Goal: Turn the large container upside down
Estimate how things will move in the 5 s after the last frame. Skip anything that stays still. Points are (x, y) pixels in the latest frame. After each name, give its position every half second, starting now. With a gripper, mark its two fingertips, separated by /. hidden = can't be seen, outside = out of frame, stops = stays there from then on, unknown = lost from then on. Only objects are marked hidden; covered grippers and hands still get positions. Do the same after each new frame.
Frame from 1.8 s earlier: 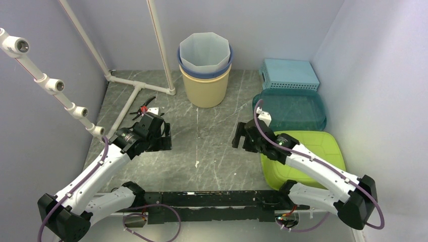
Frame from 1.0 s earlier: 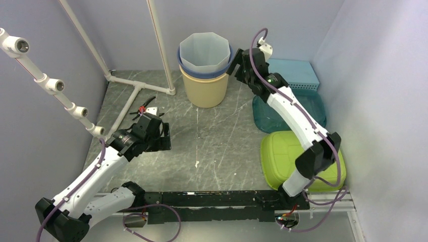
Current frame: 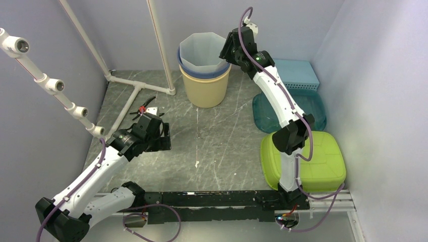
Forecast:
white octagonal container: (205, 63) (204, 63) (201, 66) (199, 72) (193, 81) (187, 90) (187, 89) (187, 89) (188, 89) (187, 90) (184, 103)
blue bucket: (205, 68) (204, 68) (200, 72) (196, 80) (190, 87) (184, 92) (185, 90) (185, 90) (186, 90) (185, 91) (184, 105)
beige bucket: (205, 79) (204, 79) (200, 82) (194, 89) (190, 94) (183, 98) (184, 97) (184, 97) (184, 97) (184, 99) (183, 113)
robot's left gripper: (148, 146)/(168, 144) (148, 146)/(168, 144) (146, 145)/(167, 143) (139, 136)/(160, 133) (135, 131)/(157, 128) (127, 123)/(150, 118) (129, 106)/(151, 100) (137, 96)/(154, 88) (152, 90)/(160, 87) (157, 87)/(157, 87) (158, 98)/(158, 98)
robot's right gripper: (222, 53)/(232, 57) (222, 57)/(228, 59) (228, 58)/(228, 58) (228, 62)/(228, 62) (217, 68)/(218, 68) (207, 72)/(207, 72) (208, 72)/(208, 72) (208, 72)/(208, 72) (208, 71)/(209, 71) (206, 72)/(206, 72) (203, 80)/(204, 80)

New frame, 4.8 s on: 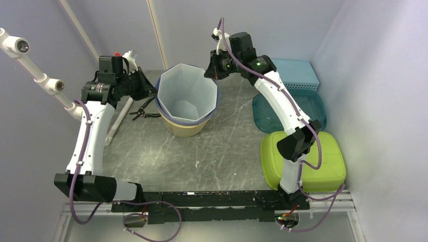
white octagonal container: (187, 96) (180, 118) (174, 131) (169, 127) (166, 123) (165, 122) (164, 122) (163, 121) (162, 121) stops
blue bucket: (187, 98) (180, 121) (172, 136) (165, 135) (163, 133) (163, 132) (162, 132) stops
beige bucket: (186, 106) (178, 130) (171, 146) (167, 145) (166, 143) (165, 142) (165, 141) stops
robot's left gripper: (158, 92)/(158, 92) (150, 113)/(150, 113) (141, 129)/(141, 129) (114, 119)/(135, 109) (112, 118)/(134, 108) (120, 115)/(140, 109) (129, 114)/(148, 109) (120, 120)/(139, 114) (131, 121)/(136, 119) (127, 120)/(127, 120) (127, 117)/(127, 117)
robot's right gripper: (205, 76)/(205, 76) (194, 93)/(194, 93) (187, 103)/(187, 103) (186, 97)/(186, 97) (186, 94)/(187, 94) (186, 95)/(186, 95) (187, 94)/(187, 93) (185, 93)/(185, 93) (183, 94)/(184, 94) (182, 97)/(185, 96) (179, 100)/(188, 95)

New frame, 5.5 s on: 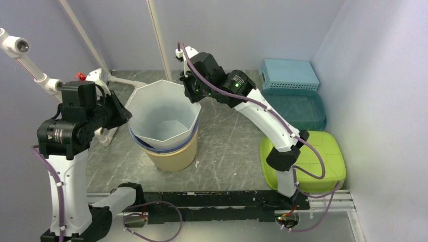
white octagonal container: (164, 118) (165, 114) (167, 111) (174, 103) (183, 98) (186, 85) (195, 69) (214, 67) (258, 84) (259, 106) (242, 122)
blue bucket: (165, 129) (165, 129) (165, 129) (172, 118) (188, 108) (188, 106) (188, 106) (187, 106) (188, 106) (187, 105) (182, 104)
beige bucket: (167, 138) (167, 138) (167, 138) (174, 129) (189, 119) (190, 118) (189, 118) (189, 118) (189, 118) (189, 118) (183, 117)
robot's left gripper: (127, 115)/(131, 114) (103, 118)/(126, 108) (102, 114)/(123, 103) (109, 109)/(130, 99) (120, 106)/(140, 97) (124, 98)/(143, 96) (115, 104)/(137, 102) (131, 112)/(150, 103) (143, 104)/(160, 96) (158, 98)/(164, 96) (150, 99)/(150, 99)
robot's right gripper: (187, 94)/(187, 94) (188, 88)/(188, 88) (191, 85)/(192, 85) (201, 78)/(201, 78) (210, 71)/(210, 71) (212, 57)/(213, 57) (222, 45)/(223, 45) (257, 42)/(257, 42) (310, 62)/(311, 62) (295, 92)/(295, 92) (271, 107)/(272, 107)

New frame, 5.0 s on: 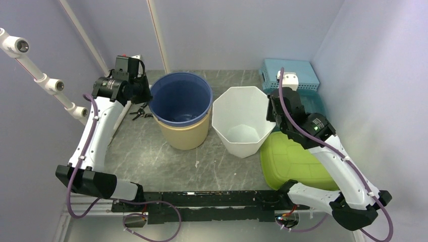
white octagonal container: (242, 122) (226, 126) (217, 129) (216, 128) (215, 126) (213, 128) (212, 132) (212, 133) (216, 136) (222, 148) (217, 148)
blue bucket: (182, 104) (155, 100) (142, 98) stops
beige bucket: (183, 117) (158, 113) (146, 112) stops
robot's left gripper: (150, 99)/(150, 99) (116, 102)/(116, 102) (101, 106)/(121, 96) (122, 90)/(139, 82) (170, 111)/(187, 109) (181, 124)/(185, 123) (182, 136)/(182, 136) (186, 132)/(186, 132) (186, 133)/(186, 133) (195, 146)/(195, 146) (189, 154)/(190, 154)
robot's right gripper: (272, 107)/(272, 107) (250, 109)/(250, 109) (240, 111)/(241, 111) (237, 106)/(238, 106) (238, 105)/(238, 105) (232, 105)/(233, 105) (215, 107)/(226, 104) (225, 102)/(238, 99) (224, 107)/(236, 105) (224, 110)/(236, 108) (224, 116)/(238, 112)

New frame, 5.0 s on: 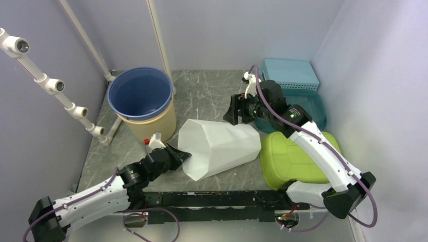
white octagonal container: (217, 148) (203, 152) (202, 151) (201, 150) (201, 150) (201, 151) (203, 152) (205, 150) (205, 150) (207, 147) (205, 132)
robot's left gripper: (189, 155)/(189, 154) (174, 169)/(182, 163) (171, 167)/(183, 159) (158, 174)/(172, 164) (153, 169)/(165, 159) (171, 150)/(183, 142) (173, 148)/(179, 144) (175, 147)/(180, 144) (176, 148)/(180, 145) (178, 149)/(182, 147) (185, 157)/(189, 155)
robot's right gripper: (224, 117)/(237, 114) (216, 130)/(228, 126) (213, 129)/(225, 126) (213, 126)/(225, 123) (212, 127)/(224, 123) (211, 127)/(223, 124) (213, 127)/(225, 123) (230, 109)/(245, 110) (224, 122)/(237, 127) (226, 115)/(237, 119) (229, 106)/(239, 109)

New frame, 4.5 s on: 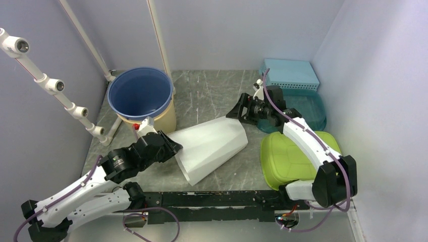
white octagonal container: (207, 148) (205, 133) (202, 124) (205, 120) (209, 114) (226, 122) (228, 122) (228, 122) (228, 122) (229, 111) (232, 95)
robot's left gripper: (178, 149)/(182, 146) (184, 156)/(188, 154) (196, 161)/(200, 159) (205, 157)/(209, 155) (201, 161)/(205, 159) (198, 161)/(203, 160) (193, 157)/(202, 155) (183, 154)/(200, 150) (180, 152)/(198, 148) stops
robot's right gripper: (226, 116)/(237, 120) (229, 106)/(239, 109) (218, 109)/(226, 106) (206, 111)/(215, 103) (196, 125)/(205, 117) (198, 115)/(210, 107) (208, 114)/(224, 105) (228, 119)/(247, 108) (231, 121)/(248, 106) (227, 107)/(247, 96) (228, 79)/(249, 76)

